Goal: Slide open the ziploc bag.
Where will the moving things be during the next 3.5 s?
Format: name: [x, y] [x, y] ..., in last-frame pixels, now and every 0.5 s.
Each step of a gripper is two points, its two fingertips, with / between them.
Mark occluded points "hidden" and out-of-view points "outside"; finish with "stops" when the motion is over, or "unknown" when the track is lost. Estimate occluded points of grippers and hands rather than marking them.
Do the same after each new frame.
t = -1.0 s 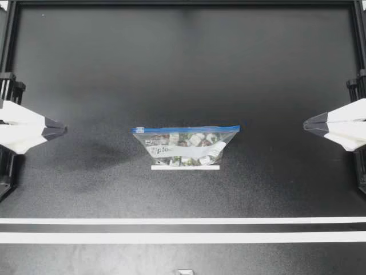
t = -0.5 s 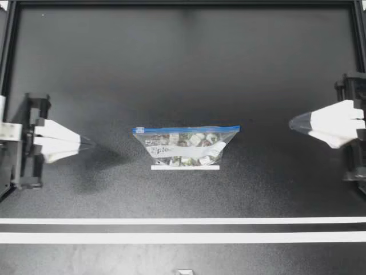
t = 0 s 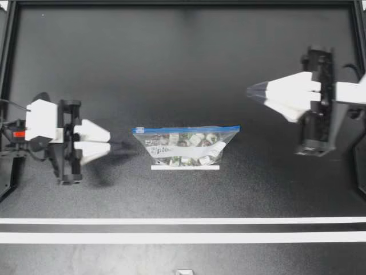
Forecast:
left gripper: [125, 144]/[125, 146] [133, 140]/[133, 142] [141, 136]/[141, 139] stops
right gripper: [246, 90]/[246, 93] [200, 91]/[199, 100] [154, 93]/[152, 107] [139, 123]/[139, 143] [139, 131]/[139, 143] [142, 135]/[142, 137] [184, 136]/[184, 138] [218, 137]/[218, 139]

